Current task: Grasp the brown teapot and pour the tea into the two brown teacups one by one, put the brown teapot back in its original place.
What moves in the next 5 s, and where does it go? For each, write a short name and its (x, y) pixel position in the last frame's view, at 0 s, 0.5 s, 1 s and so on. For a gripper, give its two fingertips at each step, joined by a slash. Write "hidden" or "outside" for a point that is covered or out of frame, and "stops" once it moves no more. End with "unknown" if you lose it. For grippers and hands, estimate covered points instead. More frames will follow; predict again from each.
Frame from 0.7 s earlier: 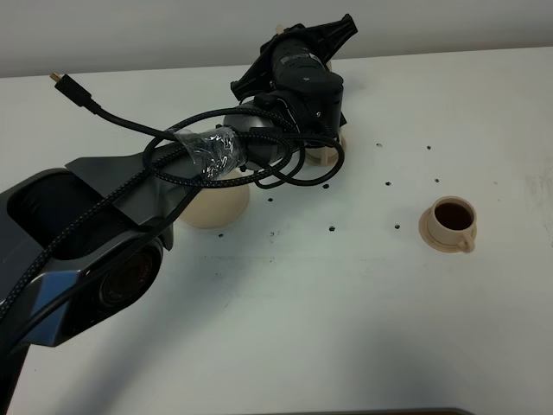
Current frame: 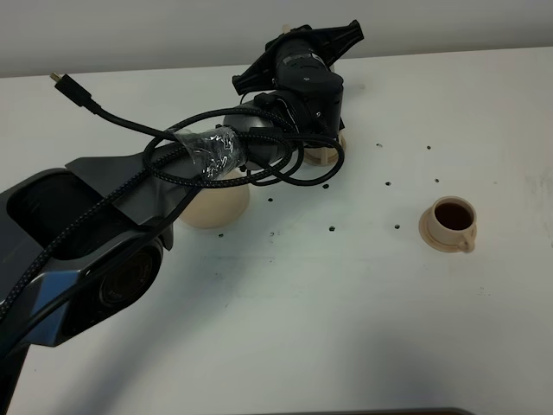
brown teapot: (303, 75) (304, 76) (305, 77) hidden hidden (290, 133) (284, 154) (273, 171) (240, 174) (207, 176) (201, 188)
black robot gripper: (282, 39)/(294, 35) (283, 40)/(296, 37) (285, 40)/(297, 38) (282, 57)/(294, 52) (269, 83)/(279, 79) (256, 131)/(265, 138) (250, 167)/(261, 174) (240, 197)/(252, 204) (211, 205)/(225, 210) (182, 213)/(197, 217) (178, 225)/(194, 228)

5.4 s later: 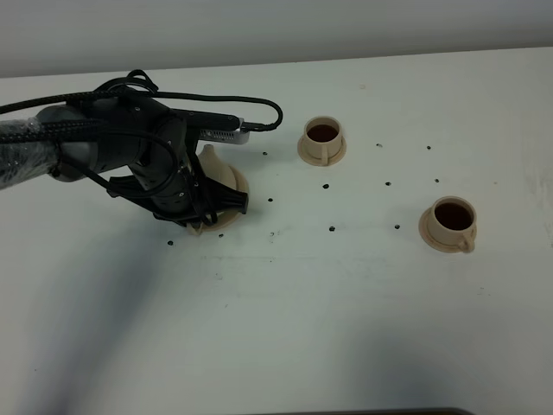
black robot gripper: (182, 223)/(199, 227) (178, 225)/(197, 228) (113, 286)/(145, 292) (48, 347)/(93, 356) (6, 402)/(42, 404) (0, 413)/(13, 413) outside outside outside outside outside

